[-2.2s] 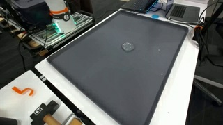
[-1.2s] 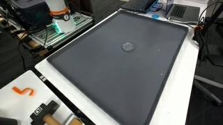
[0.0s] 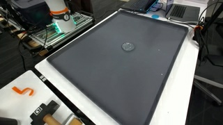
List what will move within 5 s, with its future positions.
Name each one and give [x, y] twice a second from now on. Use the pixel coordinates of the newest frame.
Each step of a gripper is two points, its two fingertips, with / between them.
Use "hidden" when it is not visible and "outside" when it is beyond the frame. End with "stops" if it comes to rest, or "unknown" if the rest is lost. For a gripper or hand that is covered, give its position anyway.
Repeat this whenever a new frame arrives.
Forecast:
gripper: outside outside outside [134, 13]/[138, 12] [133, 23]/[136, 22] [132, 26]/[135, 24] [133, 26]/[138, 24] [132, 28]/[139, 24] [131, 29]/[142, 22] [126, 33]/[140, 24] [120, 37]/[134, 27]

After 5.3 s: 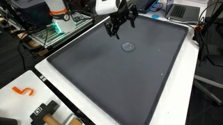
gripper: [118, 38]/[132, 28] [115, 40]/[128, 29] [114, 40]/[126, 29] [114, 38]/[124, 28] [115, 33]/[124, 26] [119, 30]/[127, 23] [122, 36]/[129, 29] [124, 42]/[130, 35] [125, 46]/[131, 39] [125, 48]/[131, 41] [126, 49]/[130, 43]

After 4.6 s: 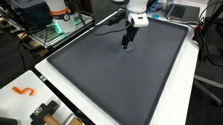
gripper: [125, 49]/[131, 41] [126, 49]/[130, 44] [128, 47]/[129, 46] [129, 47]/[129, 46] [129, 47]/[129, 46] [128, 48]/[129, 46] [126, 49]/[131, 43] [127, 48]/[133, 41] [129, 42]/[136, 36] [127, 26]/[134, 21] [127, 9]/[133, 6]

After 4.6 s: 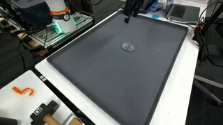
gripper: [126, 23]/[134, 17] [128, 7]/[134, 4] [133, 8]/[136, 7] [138, 16]/[139, 16] [140, 20]/[140, 20] [141, 23]/[141, 23] [145, 24]/[148, 23] [145, 26]/[152, 23] [138, 30]/[151, 25] [134, 34]/[151, 28] [122, 38]/[138, 33]

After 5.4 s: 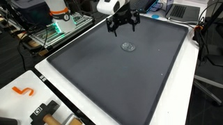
gripper: [116, 36]/[132, 31] [113, 33]/[129, 27] [112, 31]/[127, 25] [113, 29]/[126, 22] [114, 25]/[126, 18] [116, 20]/[126, 13] [120, 17]/[129, 11] [120, 17]/[129, 10] [121, 20]/[133, 15] [120, 28]/[135, 26] [120, 33]/[135, 34]

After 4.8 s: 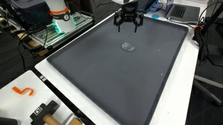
gripper: [120, 31]/[134, 32] [122, 35]/[136, 37] [123, 40]/[136, 42] [122, 42]/[134, 45] [122, 43]/[134, 46] [123, 44]/[132, 47] [128, 45]/[130, 46] [129, 46]/[130, 46] [129, 46]/[130, 46] [126, 44]/[134, 46] [124, 43]/[137, 46]

